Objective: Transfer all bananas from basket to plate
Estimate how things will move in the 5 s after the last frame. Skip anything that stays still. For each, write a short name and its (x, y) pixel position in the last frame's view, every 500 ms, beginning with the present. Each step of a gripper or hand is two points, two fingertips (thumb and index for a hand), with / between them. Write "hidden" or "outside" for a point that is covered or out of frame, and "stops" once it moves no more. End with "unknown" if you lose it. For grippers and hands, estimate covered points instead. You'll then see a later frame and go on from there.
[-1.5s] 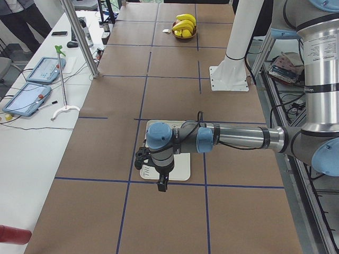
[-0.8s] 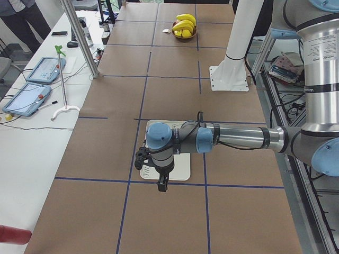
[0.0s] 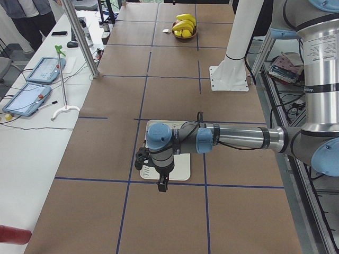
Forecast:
bright yellow banana: (187, 19) (187, 19) (187, 19) (187, 19) (187, 19) (187, 17) (187, 16) (187, 15) (182, 17) (175, 21) (170, 31)
human hand: (58, 3)/(61, 5) (54, 8)/(58, 10) (51, 13)/(55, 15) (48, 18)/(52, 20) (17, 47)/(21, 52) (9, 55)/(11, 61) (7, 57)/(7, 62) (4, 58)/(4, 64) (6, 57)/(5, 62) (9, 55)/(9, 59) (10, 53)/(12, 58)
robot's left gripper: (165, 188)/(169, 169) (165, 188)/(169, 169) (165, 188)/(169, 169) (165, 188)/(169, 169) (165, 188)/(169, 169) (165, 188)/(169, 169) (165, 188)/(169, 169) (165, 188)/(169, 169) (163, 180)/(168, 163) (145, 159)/(155, 144) (142, 137)/(151, 124)
robot's right gripper: (179, 7)/(180, 2) (182, 10)/(185, 5) (185, 15)/(188, 9) (187, 19)/(190, 13) (190, 20)/(191, 13) (191, 21)/(193, 15) (192, 21)/(192, 18) (192, 18)/(193, 15) (187, 14)/(188, 12) (181, 18)/(181, 17) (176, 34)/(177, 33)

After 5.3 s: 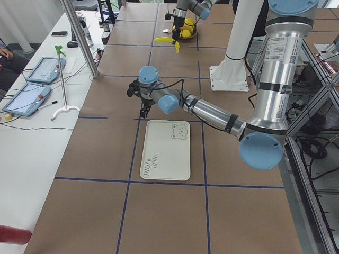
bright yellow banana: (168, 42) (170, 49) (171, 57) (173, 62) (172, 62) (172, 62) (172, 61) (170, 64) (167, 68) (167, 77) (168, 90)
robot's left gripper: (146, 118)/(153, 105) (158, 84)/(162, 71) (163, 68)/(165, 55) (165, 66)/(166, 54) (167, 67)/(168, 56) (168, 64)/(168, 58) (168, 63)/(168, 58) (168, 63)/(168, 58) (165, 65)/(165, 61) (156, 79)/(155, 75) (159, 90)/(158, 85)
robot's right gripper: (174, 44)/(175, 44) (175, 57)/(176, 57) (178, 64)/(178, 64) (179, 65)/(179, 65) (179, 64)/(179, 65) (179, 64)/(179, 65) (179, 64)/(179, 65) (178, 61)/(178, 63) (176, 60)/(177, 62) (174, 54)/(176, 53) (176, 45)/(179, 41)

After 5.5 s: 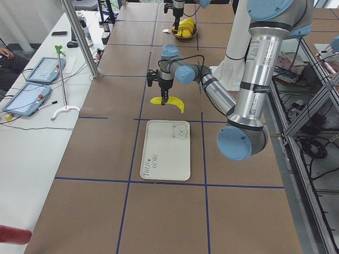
bright yellow banana: (169, 102) (167, 124) (164, 146) (162, 155) (159, 161) (157, 165) stops
robot's left gripper: (163, 107)/(163, 103) (162, 124)/(161, 120) (158, 148)/(157, 143) (156, 164)/(154, 159) (153, 169)/(150, 164) (152, 169)/(149, 163) (153, 165)/(150, 150) (152, 154)/(152, 138) stops
robot's right gripper: (176, 33)/(177, 27) (176, 24)/(175, 18) (176, 22)/(176, 16) (176, 22)/(176, 16) (176, 22)/(176, 16) (176, 22)/(176, 16) (176, 19)/(176, 14) (181, 14)/(180, 8) (183, 18)/(182, 12) (182, 26)/(181, 20) (184, 29)/(183, 23)

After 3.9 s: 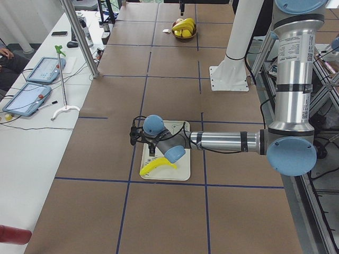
darker yellow banana: (183, 26) (183, 26) (183, 26) (183, 26) (183, 25) (182, 24) (182, 23) (178, 28) (176, 38) (175, 50) (176, 55)
robot's left gripper: (152, 152)/(152, 136) (152, 152)/(152, 136) (152, 152)/(152, 136) (152, 152)/(152, 136) (152, 152)/(152, 137) (152, 152)/(152, 136) (152, 151)/(153, 136) (150, 145)/(152, 129) (147, 121)/(149, 106) (151, 94)/(152, 80) (160, 73)/(159, 59)
robot's right gripper: (183, 16)/(182, 11) (182, 25)/(181, 19) (184, 29)/(183, 23) (186, 31)/(184, 25) (186, 31)/(185, 27) (185, 30)/(185, 27) (184, 25)/(184, 23) (179, 28)/(180, 27) (176, 38)/(177, 38) (176, 51)/(176, 52) (177, 61)/(177, 62)

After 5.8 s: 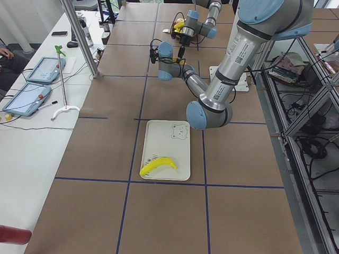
darker yellow banana: (177, 61) (177, 61) (177, 61) (177, 61) (177, 61) (175, 65) (172, 69) (174, 74) (173, 80) (169, 86) (164, 103)
robot's left gripper: (169, 65)/(168, 52) (172, 63)/(170, 54) (171, 62)/(171, 56) (171, 62)/(171, 57) (170, 63)/(170, 58) (165, 68)/(164, 64) (164, 72)/(163, 67) (168, 78)/(168, 74) (169, 85)/(169, 82) (162, 89)/(160, 86) (154, 110)/(151, 107)
robot's right gripper: (178, 63)/(178, 64) (178, 63)/(178, 64) (178, 63)/(178, 63) (177, 62)/(178, 63) (177, 60)/(178, 62) (176, 59)/(177, 59) (178, 49)/(180, 47) (178, 41)/(180, 37) (176, 32)/(176, 26) (175, 21)/(174, 15) (177, 15)/(174, 9)

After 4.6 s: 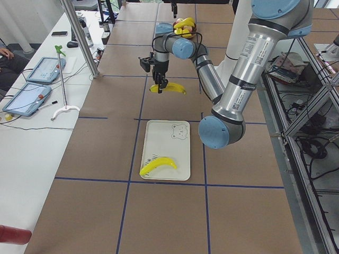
darker yellow banana: (168, 88) (163, 109) (159, 129) (157, 150) (157, 153) stops
robot's left gripper: (160, 93)/(158, 90) (153, 117)/(150, 114) (150, 144)/(147, 140) (149, 157)/(146, 153) (149, 159)/(144, 154) (152, 161)/(142, 150) (151, 150)/(142, 138) (154, 138)/(148, 124) (164, 118)/(162, 105) (166, 98)/(168, 86) (168, 95)/(171, 83)
robot's right gripper: (176, 19)/(174, 13) (177, 14)/(175, 9) (177, 14)/(175, 8) (177, 14)/(175, 8) (177, 14)/(175, 8) (177, 14)/(175, 8) (177, 14)/(175, 8) (177, 14)/(175, 8) (177, 14)/(175, 8) (177, 14)/(175, 8) (182, 17)/(181, 12)

